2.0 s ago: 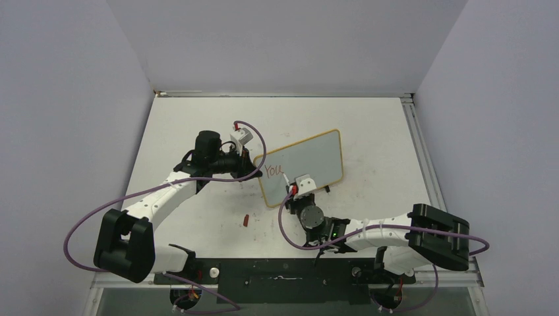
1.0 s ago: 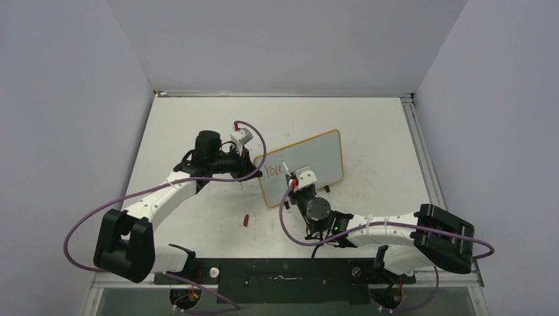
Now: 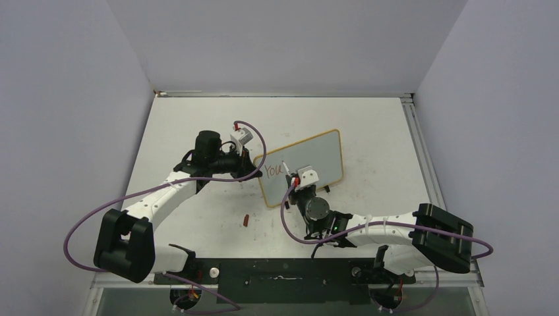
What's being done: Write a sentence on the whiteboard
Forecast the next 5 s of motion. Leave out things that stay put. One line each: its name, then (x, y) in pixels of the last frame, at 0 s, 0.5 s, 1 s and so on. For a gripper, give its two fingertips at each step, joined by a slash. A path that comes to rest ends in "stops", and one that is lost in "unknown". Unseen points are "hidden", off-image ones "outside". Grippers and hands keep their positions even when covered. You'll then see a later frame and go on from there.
robot's right gripper: (288, 174)/(292, 173) (286, 179)/(290, 178) (292, 177)/(296, 175) (291, 177)/(294, 175) (292, 180)/(295, 178) (292, 180)/(295, 179) (293, 185)/(297, 184) (294, 182)/(298, 180) (293, 177)/(297, 175) (294, 175)/(298, 174) (298, 178)/(302, 176)

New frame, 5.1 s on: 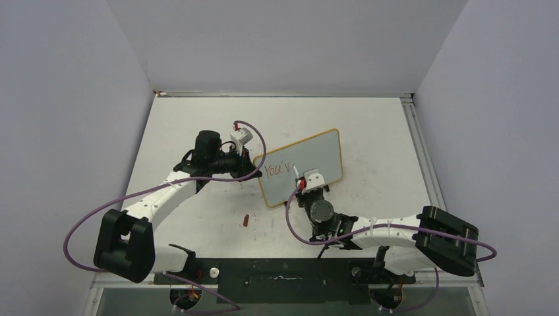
white marker with red tip: (298, 178) (299, 177) (300, 174) (298, 174) (297, 179) (298, 181) (301, 179) (308, 176) (311, 174) (312, 171) (315, 169)
robot's right gripper: (298, 178)/(301, 177) (300, 177)/(303, 176) (299, 173)/(303, 172) (298, 174)/(301, 173) (295, 180)/(299, 178) (298, 182)/(302, 181) (301, 180)/(305, 179) (306, 177)/(310, 176) (314, 169)/(318, 168) stops

